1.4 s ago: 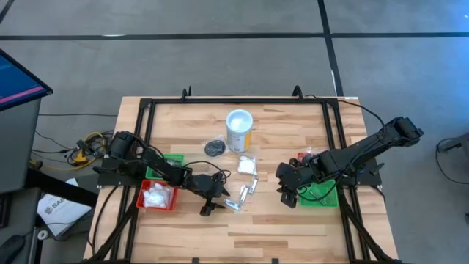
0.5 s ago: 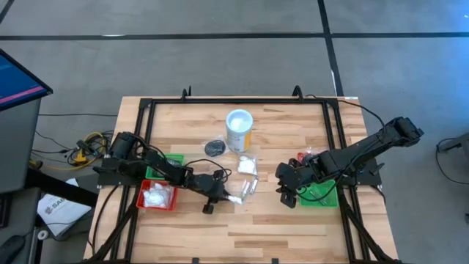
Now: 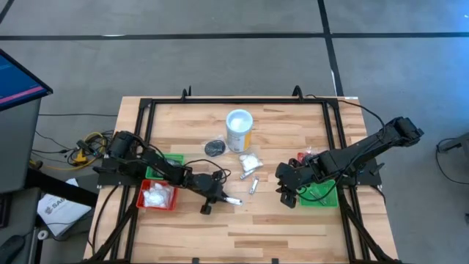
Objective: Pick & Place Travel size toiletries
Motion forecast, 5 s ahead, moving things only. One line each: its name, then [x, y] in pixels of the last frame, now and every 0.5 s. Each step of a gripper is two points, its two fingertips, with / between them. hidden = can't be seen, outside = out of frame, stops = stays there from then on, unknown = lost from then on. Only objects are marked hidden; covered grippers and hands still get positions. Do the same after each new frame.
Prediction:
silver nail clipper in clear wrapper: [233, 201] [236, 193] [240, 186] [245, 180] [253, 177] [261, 177] [264, 177] [265, 176] [267, 176] [281, 176] hidden
robot's left gripper: [227, 201]/[226, 203] [230, 196]/[230, 198] [233, 184]/[233, 186] [238, 180]/[238, 182] [246, 177]/[245, 179] [256, 176]/[255, 178] stops
robot's right gripper: [276, 191]/[278, 185] [275, 191]/[276, 185] [270, 192]/[271, 186] [266, 188]/[266, 182] [264, 184]/[265, 178] [264, 183]/[265, 177] [264, 182]/[265, 176] [264, 179]/[264, 176] [266, 179]/[266, 176] [279, 179]/[280, 176] [300, 188]/[302, 185]

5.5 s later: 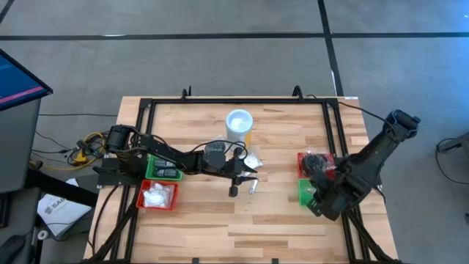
robot's left gripper: [257, 174]/[257, 179] [257, 174]/[256, 179] [256, 174]/[256, 180] [253, 175]/[252, 180] [243, 177]/[244, 182] [242, 176]/[243, 180] [240, 176]/[241, 181] [241, 176]/[242, 180] [242, 172]/[244, 181] stops
robot's right gripper: [314, 196]/[316, 194] [317, 196]/[319, 194] [315, 195]/[320, 191] [313, 190]/[318, 186] [309, 185]/[313, 181] [301, 182]/[305, 178] [293, 180]/[296, 175] [288, 177]/[292, 172] stops

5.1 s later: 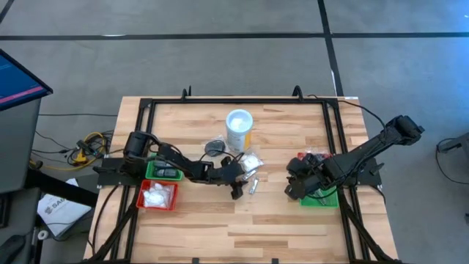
silver nail clipper in clear wrapper: [249, 175] [250, 174] [251, 174] [254, 176] [259, 176] [261, 177] [264, 178] [267, 177] stops
robot's left gripper: [244, 173]/[248, 182] [244, 172]/[247, 179] [244, 175]/[244, 177] [247, 179]/[247, 181] [253, 178]/[253, 180] [254, 179]/[254, 181] [257, 177]/[257, 179] [260, 178]/[260, 180] [260, 178]/[260, 180] [261, 175]/[260, 180] [256, 165]/[256, 174]
robot's right gripper: [287, 177]/[290, 173] [286, 177]/[289, 172] [286, 177]/[289, 172] [281, 178]/[284, 173] [276, 177]/[279, 172] [271, 182]/[272, 176] [269, 179]/[270, 173] [268, 180]/[268, 174] [268, 179]/[268, 177] stops

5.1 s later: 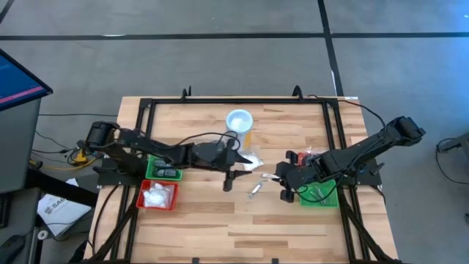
silver nail clipper in clear wrapper: [270, 177] [282, 177] [303, 188] [317, 193] [317, 193] [315, 195] hidden hidden hidden hidden hidden
robot's left gripper: [253, 163]/[253, 172] [243, 164]/[243, 172] [243, 164]/[243, 172] [243, 165]/[243, 173] [243, 166]/[243, 174] [242, 166]/[242, 174] [243, 171]/[243, 179] [249, 180]/[249, 187] [252, 187]/[253, 194] [251, 188]/[252, 195] [255, 193]/[256, 200]
robot's right gripper: [272, 179]/[272, 177] [284, 180]/[285, 178] [304, 191]/[305, 190] [319, 197]/[320, 196] [319, 196]/[321, 195] [315, 193]/[320, 189] [311, 188]/[316, 183] [308, 185]/[313, 179] [304, 183]/[308, 177] [296, 182]/[300, 175] [294, 179]/[297, 174]

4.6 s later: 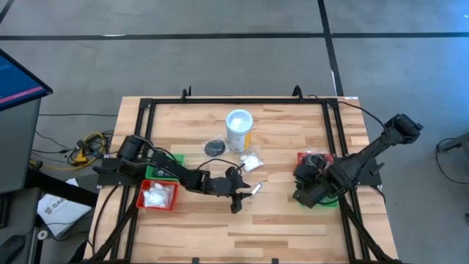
robot's left gripper: [251, 188]/[252, 195] [255, 194]/[256, 201] [257, 191]/[258, 198] [257, 190]/[258, 197] [253, 192]/[254, 199] [250, 187]/[250, 195] [241, 184]/[242, 191] stops
robot's right gripper: [295, 181]/[299, 175] [294, 180]/[298, 174] [293, 180]/[296, 175] [279, 190]/[280, 183] [269, 193]/[269, 187] [263, 195]/[262, 189] [265, 195]/[263, 190] [265, 195]/[262, 190] [263, 195]/[259, 191] stops

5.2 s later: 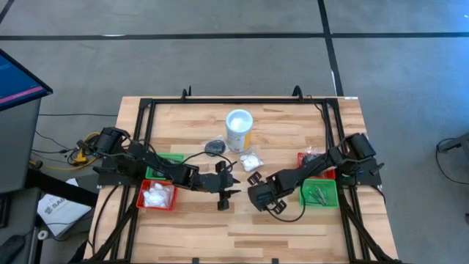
robot's right gripper: [262, 196]/[260, 195] [266, 190]/[265, 189] [274, 188]/[273, 186] [283, 188]/[282, 185] [298, 191]/[298, 188] [308, 192]/[308, 189] [309, 189]/[309, 185] [306, 188]/[308, 181] [282, 173]/[284, 166] [270, 169]/[271, 162] [265, 168]/[266, 160]

